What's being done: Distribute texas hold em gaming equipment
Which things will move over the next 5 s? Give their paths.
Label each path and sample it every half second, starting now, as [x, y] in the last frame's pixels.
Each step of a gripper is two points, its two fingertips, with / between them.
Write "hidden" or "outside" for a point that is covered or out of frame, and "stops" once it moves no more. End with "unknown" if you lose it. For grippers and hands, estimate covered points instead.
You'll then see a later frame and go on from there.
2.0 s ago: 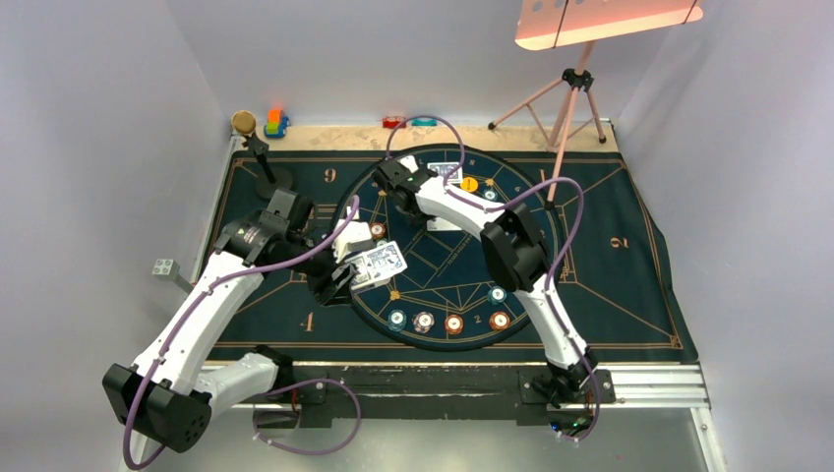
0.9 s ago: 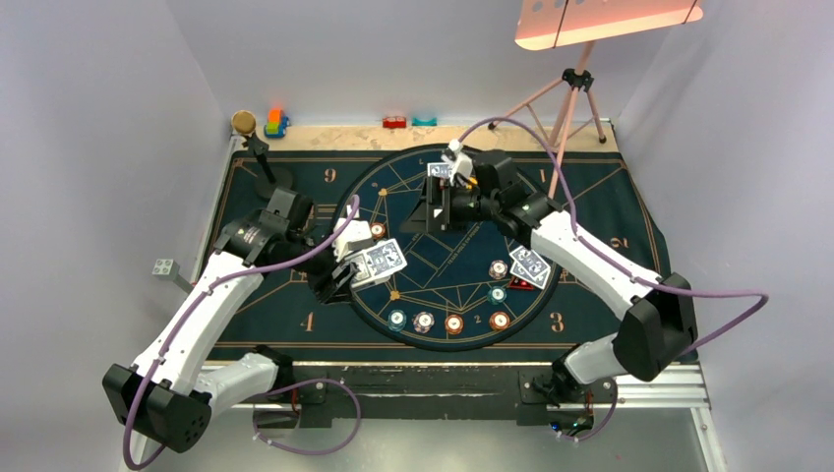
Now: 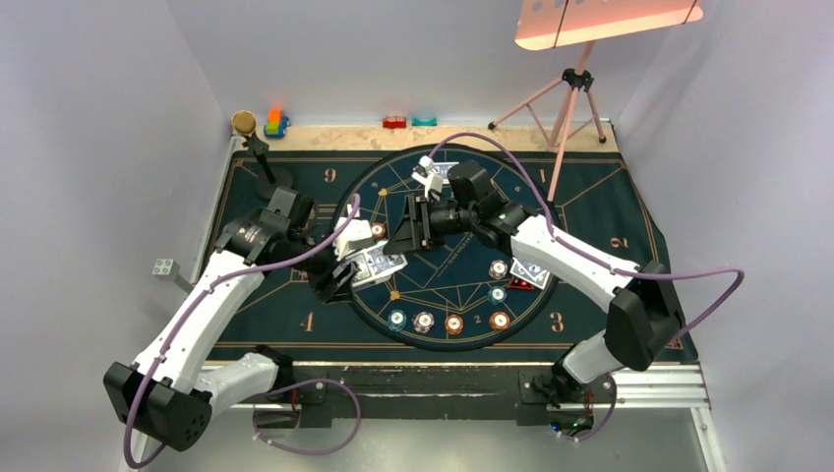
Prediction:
playing card with red pips: [382, 259] [382, 259] [383, 258] [385, 257] [386, 256] [386, 255] [387, 253] [391, 248] [398, 240] [404, 228] [437, 194]
right gripper: [383, 250]/[391, 254] [386, 253]/[392, 254] [386, 253]/[392, 254] [387, 252]/[392, 254] [391, 247]/[396, 249] [382, 248]/[395, 250] [387, 250]/[395, 252] [394, 246]/[399, 248] [404, 235]/[408, 238] [408, 221]/[412, 224] [441, 190]/[445, 192]

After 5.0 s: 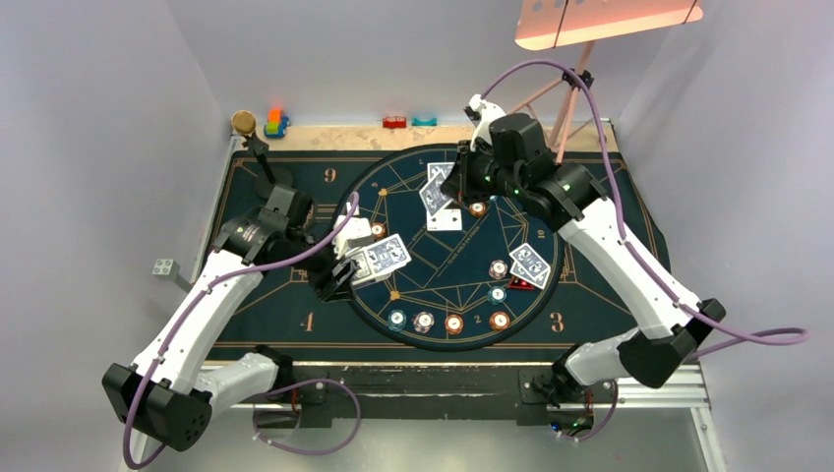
playing card with red pips: [437, 194] hidden [455, 219] [445, 220] [444, 228] stops
right gripper: [440, 189]/[444, 192] [456, 206]/[460, 207] [437, 219]/[441, 220] [425, 225]/[429, 227] [422, 231]/[427, 234] [412, 222]/[425, 222] [401, 212]/[423, 209] [390, 224]/[410, 223] [379, 244]/[394, 245] [379, 251]/[390, 253] [386, 252]/[393, 254]

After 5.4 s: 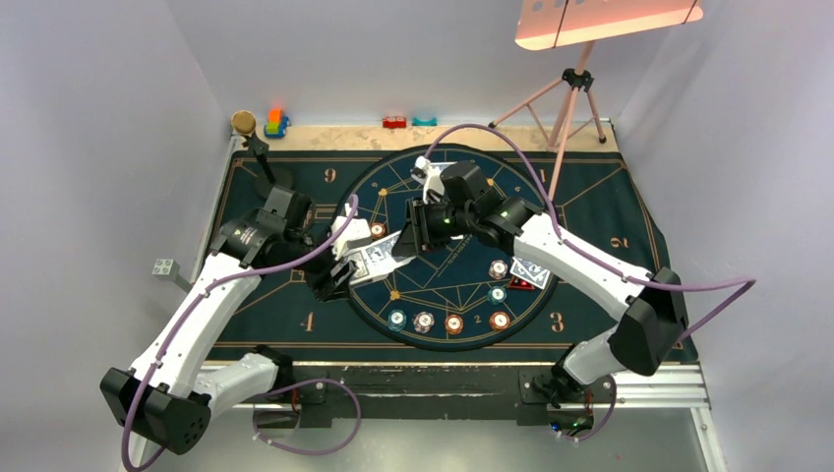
playing card with black pips: [386, 256] [393, 246] [397, 235] hidden hidden [455, 235] [450, 235] [445, 237] stops
right gripper: [391, 253]/[395, 254] [400, 244]/[404, 246] [405, 230]/[409, 232] [427, 221]/[431, 223] [452, 214]/[456, 215] [445, 228]/[448, 229] [432, 236]/[436, 238] [425, 239]/[430, 241] [417, 240]/[426, 243] [410, 229]/[428, 229] [436, 207]/[451, 211]

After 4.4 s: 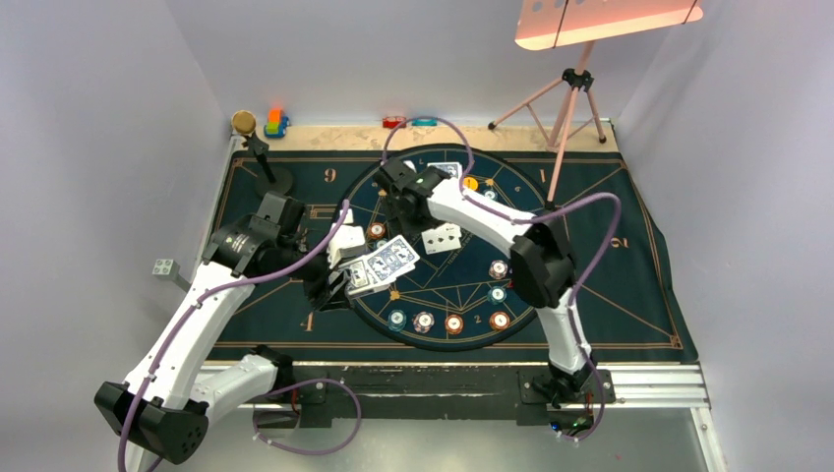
right gripper: [403, 235]/[421, 233] [443, 206]/[458, 209] [406, 218]/[420, 224] [387, 243]/[398, 246] [399, 243]/[403, 246] [406, 239]/[410, 242] [408, 237]/[413, 240] [398, 243]/[408, 248] [387, 262]/[398, 262] [391, 265]/[401, 266] [396, 264]/[405, 265]

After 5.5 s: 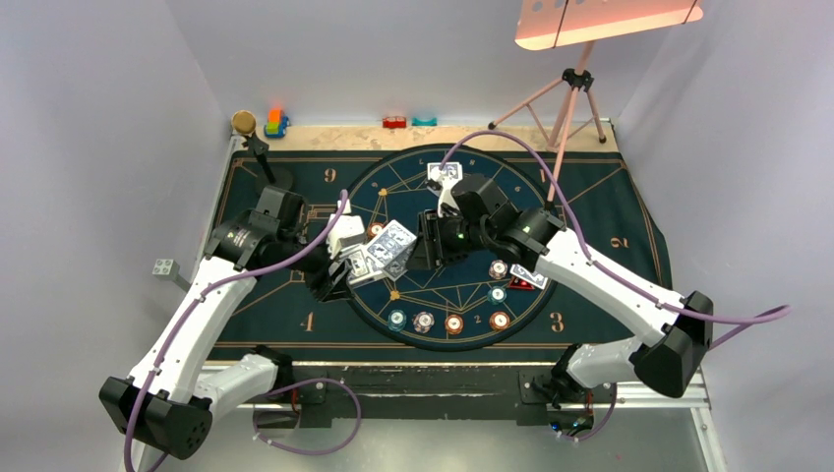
blue-backed playing card: [397, 262] [408, 285] hidden hidden hidden hidden hidden hidden hidden hidden hidden
blue-backed playing card: [390, 244] [390, 243] [387, 243] [386, 243] [386, 243] [386, 244] [410, 232] [421, 246] [421, 255] [432, 257] [433, 257]
right gripper: [405, 266]/[410, 266] [400, 262]/[408, 263] [398, 253]/[409, 256] [391, 239]/[404, 244] [389, 241]/[398, 244] [395, 231]/[399, 233] [421, 218]/[425, 221] [428, 232]/[432, 234] [425, 242]/[429, 243] [439, 247]/[453, 251] [423, 217]/[438, 224]

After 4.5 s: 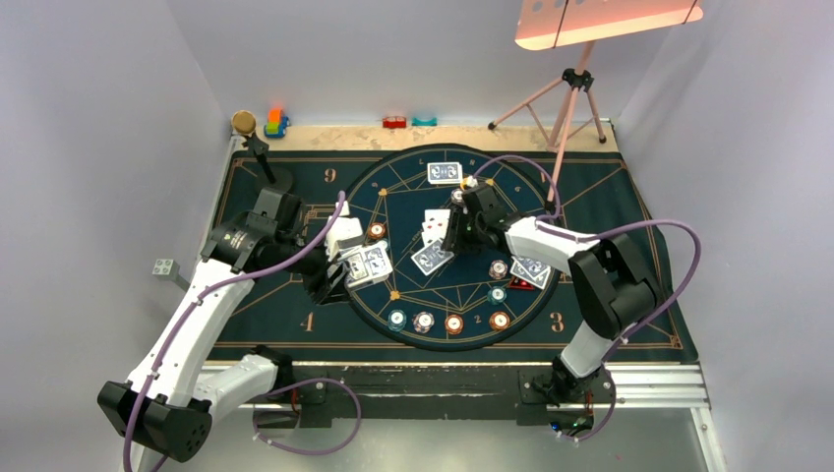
blue-backed playing card: [370, 262] [370, 262] [370, 262] [370, 261] [372, 258] [381, 252] [392, 245] [413, 237] [432, 242] [433, 251] [435, 261]
right gripper: [440, 248]/[455, 252] [421, 214]/[437, 222] [385, 244]/[399, 248] [373, 259]/[383, 261] [376, 257]/[382, 259] [389, 249]/[393, 250] [403, 239]/[407, 241] [425, 229]/[429, 231] [430, 231]/[435, 232] [386, 218]/[395, 219] [342, 205]/[354, 206]

